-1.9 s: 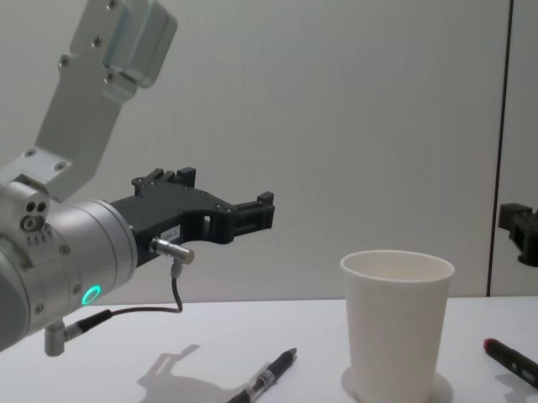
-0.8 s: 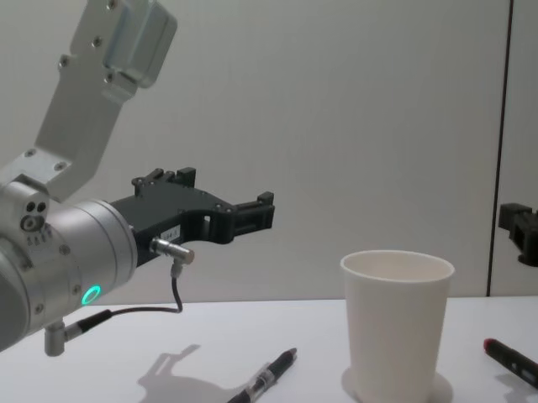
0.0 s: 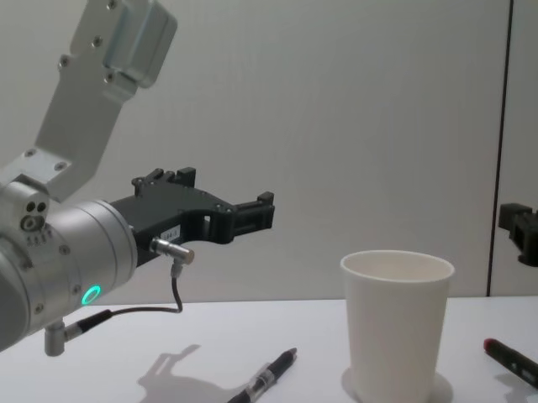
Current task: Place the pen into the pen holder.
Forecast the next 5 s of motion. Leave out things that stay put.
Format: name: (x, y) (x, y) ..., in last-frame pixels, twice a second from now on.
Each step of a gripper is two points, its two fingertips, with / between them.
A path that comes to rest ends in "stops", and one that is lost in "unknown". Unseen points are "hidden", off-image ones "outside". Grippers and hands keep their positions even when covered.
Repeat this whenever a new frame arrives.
right gripper: (504, 217)/(516, 214) (489, 218)/(522, 212) (473, 219)/(529, 209) (470, 217)/(536, 205) (496, 203)/(536, 192) outside outside (520, 269)/(536, 253) (487, 310)/(534, 294) (466, 346)/(511, 334) (467, 359)/(510, 348)

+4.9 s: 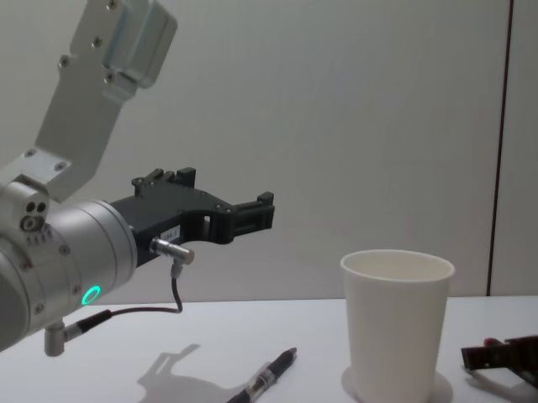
black marker with red ends: (532, 374) (532, 374) (532, 374) (532, 374) (532, 374) (532, 374) (532, 374) (531, 375) (530, 377) (527, 361) (525, 306)
right gripper: (466, 359)/(509, 348) (472, 359)/(510, 350) (475, 359)/(510, 351) (478, 359)/(509, 351) (481, 359)/(508, 352) (484, 359)/(508, 352) (488, 359)/(507, 353) (493, 359)/(508, 353) (495, 359)/(509, 353) (491, 341)/(505, 336) (486, 283)/(502, 279)

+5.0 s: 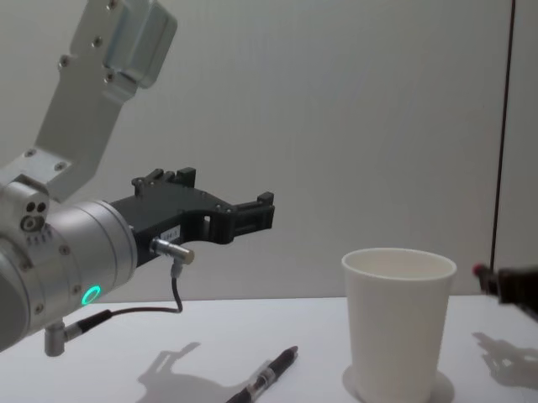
black marker with red ends: (525, 306) (532, 222) (535, 147) (515, 101) (457, 100) (392, 111) (354, 129) (369, 134) (385, 144) (388, 167) (385, 194)
right gripper: (486, 283)/(502, 279) (492, 193)/(509, 189) (497, 114)/(516, 109) (477, 63)/(497, 57) (413, 59)/(434, 53) (346, 67)/(366, 61) (308, 83)/(329, 76) (323, 86)/(346, 79) (338, 95)/(362, 87) (341, 117)/(365, 110) (340, 144)/(363, 137)

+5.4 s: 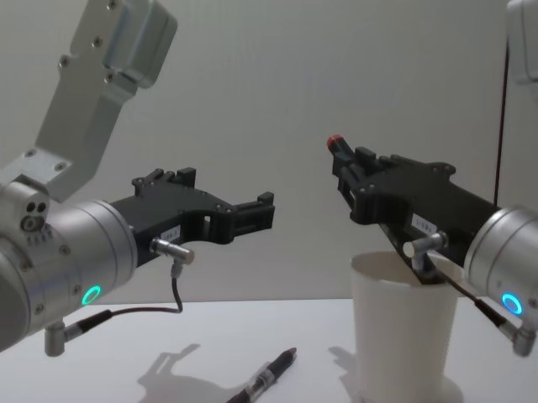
black marker with red ends: (383, 216) (392, 234) (400, 252) (405, 279) (408, 298) stops
white paper cup: (405, 329) (414, 330) (423, 331) (423, 331) (421, 332) (421, 332) (421, 332) (421, 332) (421, 332) (422, 332) (426, 332)
right gripper: (339, 166)/(361, 159) (348, 185)/(370, 177) (356, 203)/(378, 195) (351, 211)/(387, 198) (340, 216)/(401, 195) (375, 190)/(448, 167) (463, 125)/(525, 108) (503, 109)/(531, 90) (450, 176)/(493, 147) (406, 229)/(463, 192) (410, 209)/(468, 176)

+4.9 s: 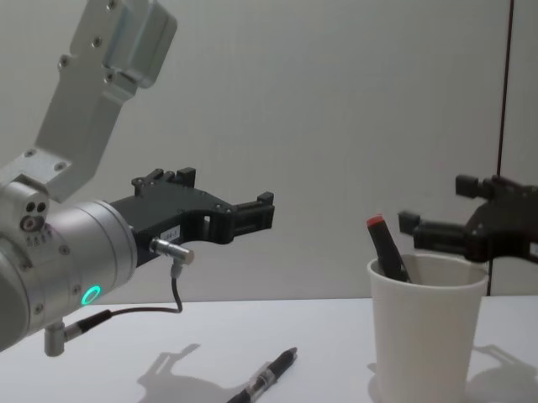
right gripper: (404, 222)/(461, 186) (434, 156)/(494, 133) (470, 146)/(529, 137) (498, 181)/(536, 175) (530, 232)/(536, 222) outside outside (504, 269)/(536, 255) (472, 234)/(536, 222) (463, 221)/(536, 208) (463, 221)/(536, 208)

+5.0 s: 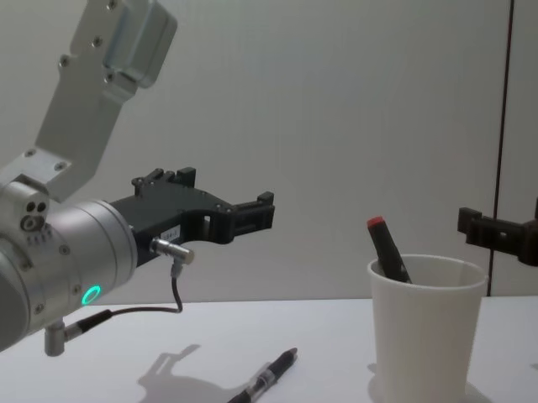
left gripper: (189, 179)/(268, 205) (191, 166)/(272, 188) (194, 189)/(277, 210) (205, 256)/(289, 283) (210, 308)/(292, 341) (208, 343)/(287, 379) (204, 368)/(282, 401) (203, 376)/(279, 401) (202, 383)/(275, 401) (198, 384)/(273, 401) (192, 376)/(273, 401)

